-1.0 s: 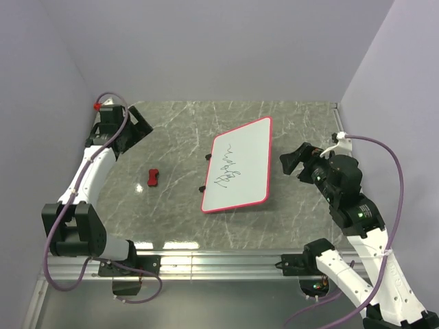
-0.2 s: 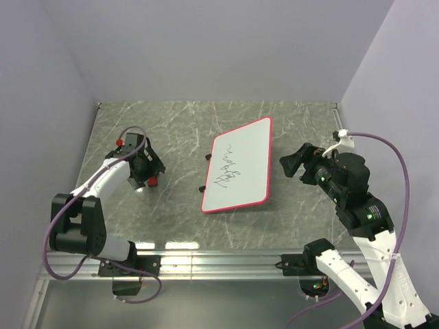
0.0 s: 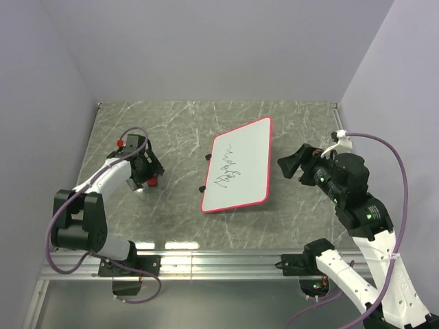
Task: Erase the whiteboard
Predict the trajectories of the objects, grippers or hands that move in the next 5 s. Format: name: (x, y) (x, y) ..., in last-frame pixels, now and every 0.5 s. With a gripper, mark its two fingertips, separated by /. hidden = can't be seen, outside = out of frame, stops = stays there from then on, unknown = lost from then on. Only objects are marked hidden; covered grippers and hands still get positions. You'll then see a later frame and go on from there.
red bone-shaped eraser: (153, 178) (153, 177) (159, 175) (192, 164) (225, 153) (235, 157) (230, 168) (226, 178) (233, 183) (214, 186) (211, 185)
robot's left gripper: (142, 186)/(160, 174) (146, 181)/(158, 176) (155, 176)/(156, 176) (208, 134)/(209, 134) (232, 145)/(233, 145) (238, 164)/(239, 164) (215, 177)/(216, 177) (231, 177)/(232, 177) (243, 182)/(243, 182) (210, 188)/(211, 187) (214, 185)/(214, 185)
robot's right gripper: (279, 159)/(300, 164) (280, 165)/(301, 170) (266, 159)/(286, 162) (254, 147)/(274, 152) (257, 159)/(264, 161) (254, 156)/(254, 156) stops

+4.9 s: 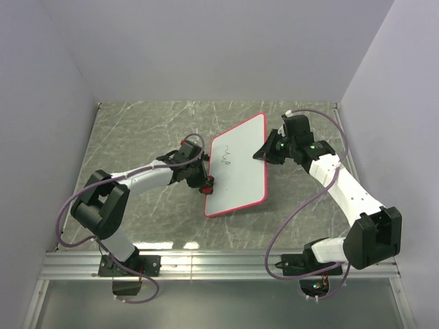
red bone-shaped eraser: (208, 185) (223, 186) (233, 178) (225, 165) (222, 155) (243, 143) (224, 148) (223, 145) (225, 139) (178, 132) (179, 157)
robot's left gripper: (211, 185)/(211, 185) (226, 186)/(226, 186) (234, 184)/(235, 184) (228, 157)/(229, 157) (219, 158)/(220, 158) (247, 141)/(248, 141) (216, 152)/(216, 152) (228, 143)/(229, 142) (231, 140)/(231, 140) (175, 137)/(176, 137) (166, 171)/(177, 167)

